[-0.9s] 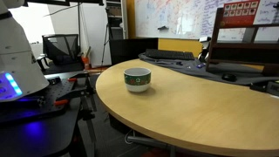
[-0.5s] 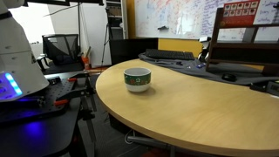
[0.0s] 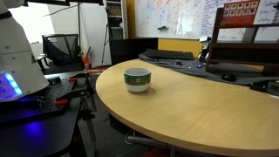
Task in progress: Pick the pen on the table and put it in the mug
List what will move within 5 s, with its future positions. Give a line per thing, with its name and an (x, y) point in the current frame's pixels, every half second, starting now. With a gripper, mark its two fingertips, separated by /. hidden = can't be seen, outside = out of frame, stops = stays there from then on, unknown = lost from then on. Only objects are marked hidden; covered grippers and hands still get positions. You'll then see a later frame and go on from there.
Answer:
gray marker with blue cap: hidden hidden hidden hidden hidden hidden hidden hidden (142, 57) (143, 43) (137, 34)
gripper: outside (124, 15)/(132, 16) (125, 47)/(136, 45) (131, 64)/(142, 61) (135, 70)/(145, 66) (136, 74)/(142, 71) (137, 75)/(139, 74) (139, 72)/(141, 71) (140, 60)/(143, 59) (144, 40)/(148, 40) (133, 29)/(139, 29)

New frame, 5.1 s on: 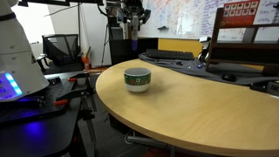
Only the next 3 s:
gray marker with blue cap: (135, 33) (140, 47) (142, 61) (143, 75) (141, 77) (139, 78) (138, 79)
gripper: (133, 30)/(139, 30) (137, 44)/(143, 45) (140, 57)/(146, 58) (140, 61)/(149, 64) (129, 50)/(147, 58) (127, 34)/(145, 42) (125, 37)/(141, 43)

